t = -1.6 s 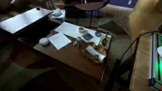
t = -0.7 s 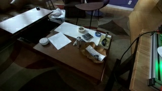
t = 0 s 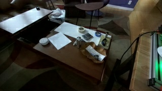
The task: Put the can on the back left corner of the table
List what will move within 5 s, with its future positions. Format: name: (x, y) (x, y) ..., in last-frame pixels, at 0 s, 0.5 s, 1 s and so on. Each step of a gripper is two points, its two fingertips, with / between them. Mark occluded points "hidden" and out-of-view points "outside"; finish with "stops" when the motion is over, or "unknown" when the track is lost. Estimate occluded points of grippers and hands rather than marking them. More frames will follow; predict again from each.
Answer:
gripper: outside outside (127, 2)/(117, 3) (117, 16)/(107, 19) (113, 18)/(103, 20) (98, 23)/(89, 25) (94, 25)/(85, 27) (88, 28)/(81, 30) (83, 34)/(76, 37) (83, 34)/(76, 37) (83, 37)/(77, 40)

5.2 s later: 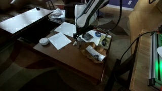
silver drink can: (79, 42) (79, 42) (78, 43) (80, 46) (84, 51) (88, 57) (91, 61) (95, 64) (98, 68) stops
gripper: (83, 38)/(77, 41) (81, 38)/(76, 41) (80, 39)/(76, 41) (76, 40)/(72, 43) (79, 47)/(76, 50) (90, 52)/(87, 55) (91, 54)/(89, 58) (97, 60)/(96, 65) (100, 62)/(99, 68) (99, 63)/(98, 68) (98, 62)/(97, 68)

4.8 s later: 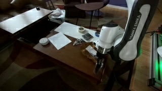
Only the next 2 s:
gripper: (99, 63)/(98, 68) (99, 61)/(97, 68) (98, 60)/(97, 68) (96, 60)/(94, 67) (93, 55)/(89, 61)

